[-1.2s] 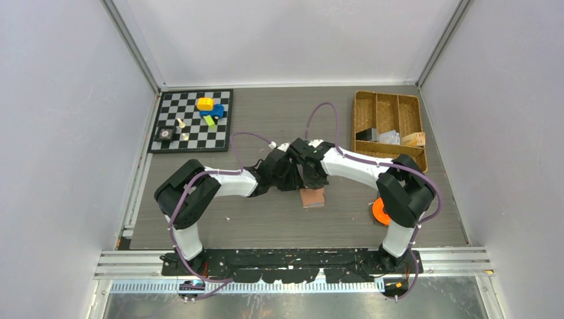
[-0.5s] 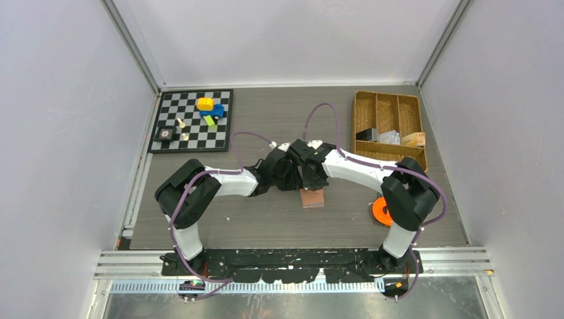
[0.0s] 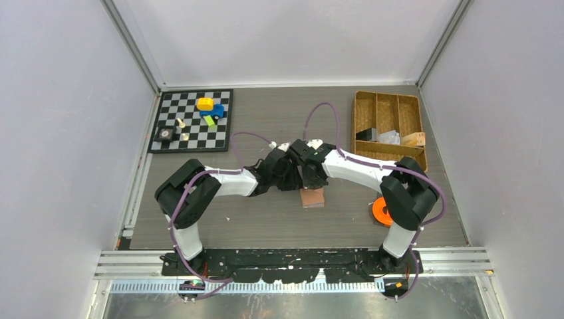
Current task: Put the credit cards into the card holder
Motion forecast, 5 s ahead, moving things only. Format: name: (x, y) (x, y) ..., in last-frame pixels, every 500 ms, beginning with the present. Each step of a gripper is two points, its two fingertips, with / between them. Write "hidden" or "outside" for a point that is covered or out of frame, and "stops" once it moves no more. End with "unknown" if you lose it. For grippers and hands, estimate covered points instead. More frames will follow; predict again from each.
robot's left gripper: (301, 186)/(305, 186) (301, 186)/(305, 186) (301, 186)/(305, 186) (301, 187)/(305, 186) (301, 187)/(305, 186) (295, 188)/(303, 188) (296, 191)/(306, 191) (302, 195)/(311, 196) stops
robot's right gripper: (314, 188)/(314, 188) (313, 188)/(313, 188) (313, 188)/(313, 188) (313, 189)/(313, 189) (313, 189)/(313, 189) (318, 197)/(318, 197) (325, 194)/(325, 194) (324, 194)/(324, 194) (320, 195)/(320, 195) stops

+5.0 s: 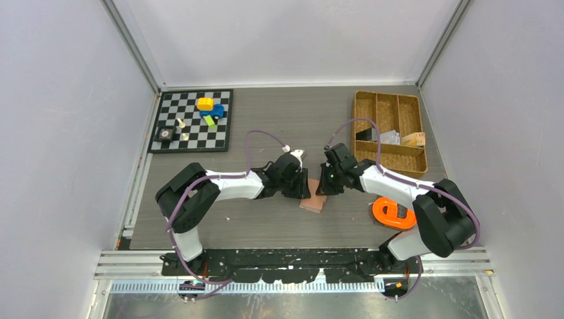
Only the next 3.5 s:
robot's left gripper: (303, 195)/(310, 196) (302, 195)/(310, 196) (302, 195)/(310, 196) (303, 195)/(309, 196) (303, 195)/(310, 196) (302, 195)/(310, 196) (280, 185)/(298, 186) (220, 153)/(244, 148)
robot's right gripper: (318, 193)/(318, 193) (317, 193)/(317, 193) (317, 193)/(317, 193) (317, 194)/(317, 194) (317, 195)/(317, 195) (317, 195)/(317, 195) (321, 179)/(337, 181) (366, 150)/(387, 158)

